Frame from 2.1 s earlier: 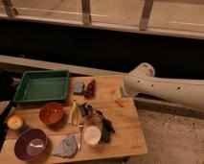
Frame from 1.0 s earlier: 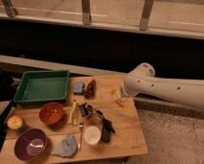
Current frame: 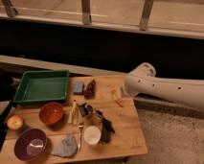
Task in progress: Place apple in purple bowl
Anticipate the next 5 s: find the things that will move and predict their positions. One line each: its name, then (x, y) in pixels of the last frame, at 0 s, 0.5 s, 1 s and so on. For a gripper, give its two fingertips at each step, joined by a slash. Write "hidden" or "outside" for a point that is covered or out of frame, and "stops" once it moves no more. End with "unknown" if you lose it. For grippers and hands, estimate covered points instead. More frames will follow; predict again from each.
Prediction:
robot's right gripper: (117, 98)/(135, 93) (103, 100)/(120, 91) (78, 101)/(94, 87) (66, 102)/(83, 87) (66, 104)/(82, 89) (47, 110)/(64, 94) (34, 118)/(53, 101) (31, 121)/(48, 103) (23, 123)/(40, 104) (21, 121)/(38, 104) (14, 123)/(30, 105)

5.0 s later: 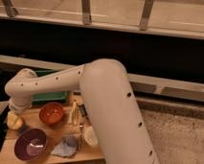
red and yellow apple: (16, 122) (16, 122) (16, 122) (16, 122) (16, 122) (16, 121) (16, 120) (20, 116) (28, 115) (35, 120) (33, 135)
robot's right gripper: (14, 123)/(30, 105) (8, 127)/(23, 109) (5, 127)/(20, 110) (7, 126)/(22, 110) (13, 124)/(22, 114) (18, 119)/(19, 117) (16, 117)/(17, 116) (19, 114)/(20, 113) (31, 111)/(32, 110) (39, 116)/(39, 115) (35, 130)/(36, 129)

